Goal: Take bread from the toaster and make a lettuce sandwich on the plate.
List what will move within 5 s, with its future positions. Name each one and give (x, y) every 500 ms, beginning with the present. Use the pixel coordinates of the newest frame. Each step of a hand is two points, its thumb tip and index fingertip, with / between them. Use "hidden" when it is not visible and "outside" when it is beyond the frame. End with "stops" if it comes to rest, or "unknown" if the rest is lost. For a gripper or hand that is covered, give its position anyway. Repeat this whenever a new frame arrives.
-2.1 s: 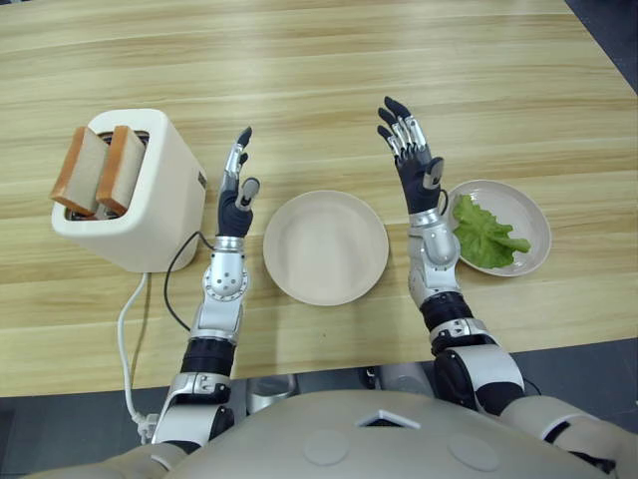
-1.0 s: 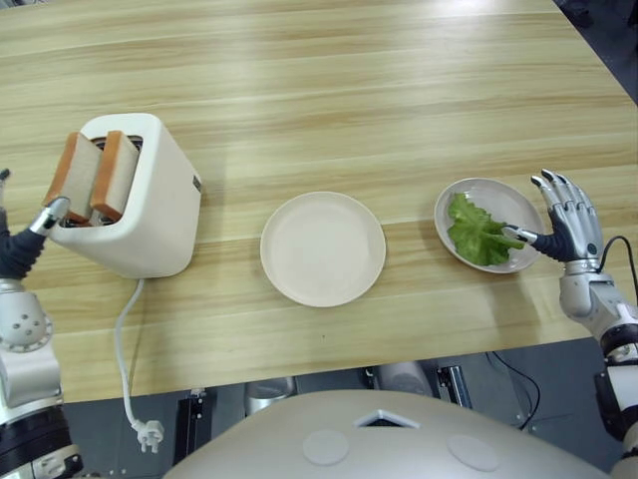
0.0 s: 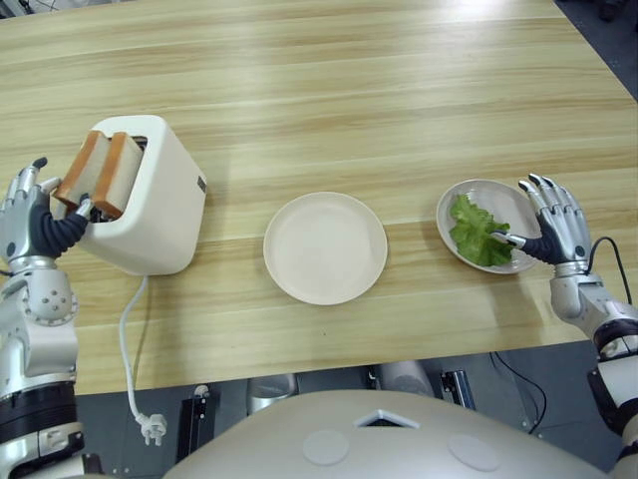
bread slice: (87, 176) (77, 143) (68, 111) (197, 128) (302, 194) (314, 230) (313, 234) stops
bread slice: (120, 178) (125, 174) (130, 171) (132, 171) (132, 172) (132, 172) (132, 171) (132, 170) stops
green lettuce leaf: (481, 235) (484, 235) (486, 236) (487, 235) (491, 228) (490, 217) (461, 202) (415, 183) (335, 206) (305, 238) (302, 240)
matte beige plate: (325, 249) (327, 248) (329, 247) (330, 246) (330, 246) (324, 246) (317, 246) (311, 245) stops
glossy grey-beige plate: (491, 227) (494, 228) (496, 229) (496, 228) (509, 224) (515, 219) (511, 218) (508, 218) stops
left robot hand: (87, 197)/(60, 181) (58, 138)/(38, 131) (30, 79)/(17, 82) (165, 91)/(151, 83) (285, 163)/(271, 152) (301, 202)/(289, 196) (303, 189)/(280, 162) (304, 161)/(264, 98) (166, 109)/(78, 36) (129, 156)/(45, 104) (158, 184)/(92, 143)
right robot hand: (490, 235)/(519, 183) (487, 235)/(515, 185) (484, 236)/(511, 187) (478, 246)/(500, 204) (486, 246)/(496, 216) (492, 232)/(495, 208) (465, 214)/(466, 190) (421, 194)/(420, 170) (345, 212)/(337, 191) (319, 241)/(307, 222) (314, 248)/(292, 204)

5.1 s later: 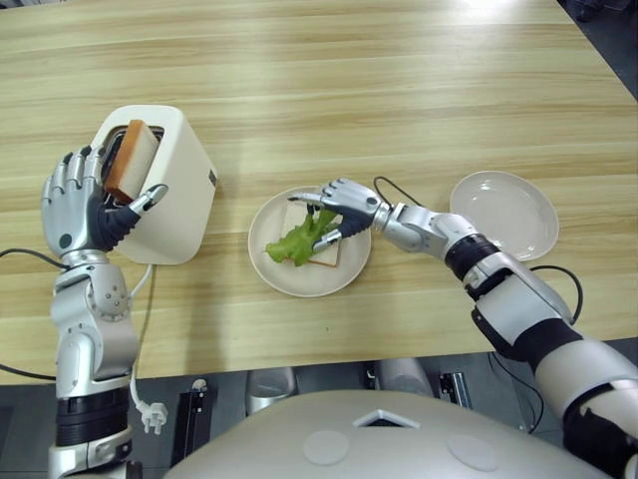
bread slice: (135, 166) (139, 161) (144, 156) (167, 148) (228, 135) (289, 146) (320, 205) (320, 226) (314, 228) (308, 227) (313, 232)
left robot hand: (165, 188)/(103, 148) (160, 178)/(112, 147) (154, 169)/(121, 146) (166, 152)/(145, 134) (217, 123)/(199, 104) (270, 119)/(258, 102) (309, 178)/(301, 165) (313, 200)/(307, 188) (307, 202)/(302, 191) (300, 202)/(296, 191) (311, 168)/(302, 150)
right robot hand: (313, 249)/(289, 198) (322, 241)/(300, 190) (331, 234)/(311, 183) (348, 226)/(333, 172) (380, 209)/(370, 143) (403, 203)/(396, 126) (375, 243)/(351, 173) (358, 272)/(326, 208) (342, 285)/(309, 227) (325, 294)/(293, 242) (331, 293)/(301, 247)

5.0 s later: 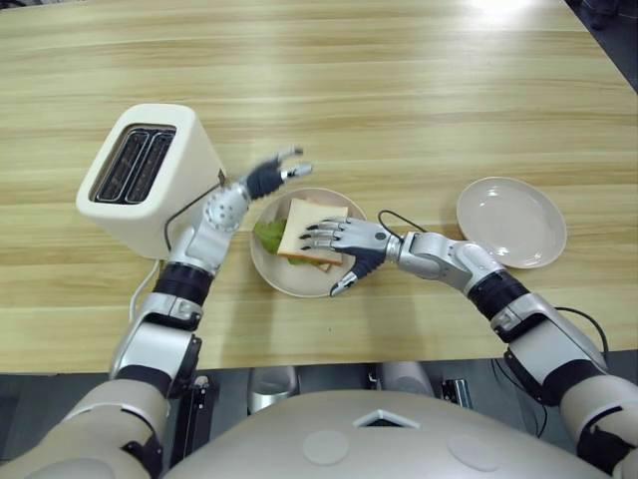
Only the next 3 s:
bread slice: (312, 237) (316, 238) (319, 240) (323, 232) (326, 217) (330, 190) (333, 167)
bread slice: (313, 232) (315, 232) (316, 233) (319, 226) (323, 212) (327, 186) (331, 162)
green lettuce leaf: (295, 237) (296, 239) (298, 240) (300, 232) (303, 217) (308, 189) (312, 164)
matte beige plate: (310, 242) (311, 244) (313, 246) (316, 237) (320, 220) (324, 192) (327, 168)
left robot hand: (311, 168)/(302, 150) (292, 220)/(290, 201) (272, 272)/(279, 253) (275, 291)/(284, 274) (294, 288)/(301, 275) (289, 254)/(293, 243) (280, 222)/(282, 212)
right robot hand: (331, 293)/(301, 247) (352, 290)/(328, 256) (373, 286)/(355, 265) (373, 285)/(359, 271) (359, 287)/(348, 275) (364, 254)/(358, 241) (372, 222)/(370, 208)

